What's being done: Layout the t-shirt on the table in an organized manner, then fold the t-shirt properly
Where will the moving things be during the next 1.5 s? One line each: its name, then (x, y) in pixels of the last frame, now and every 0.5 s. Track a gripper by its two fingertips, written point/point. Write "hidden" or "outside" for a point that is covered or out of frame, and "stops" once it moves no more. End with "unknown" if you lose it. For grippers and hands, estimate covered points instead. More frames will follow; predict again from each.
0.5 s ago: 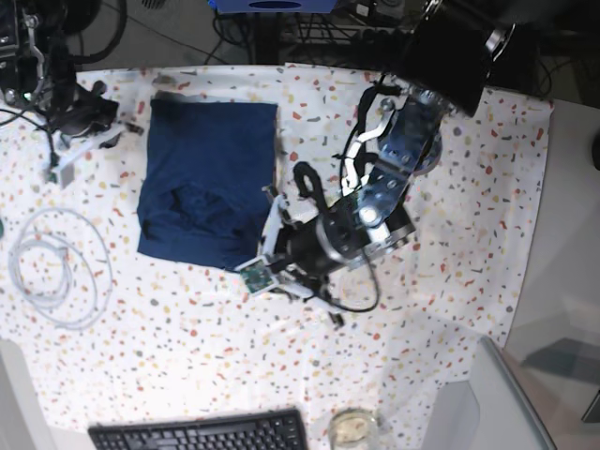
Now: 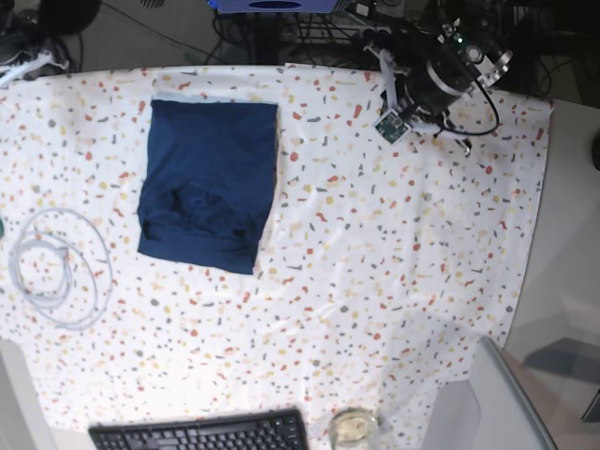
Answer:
robot's left gripper: (388, 134)/(387, 134) (375, 5)/(375, 5) (364, 12)/(363, 12) outside
robot's right gripper: (31, 81)/(30, 80) outside outside outside

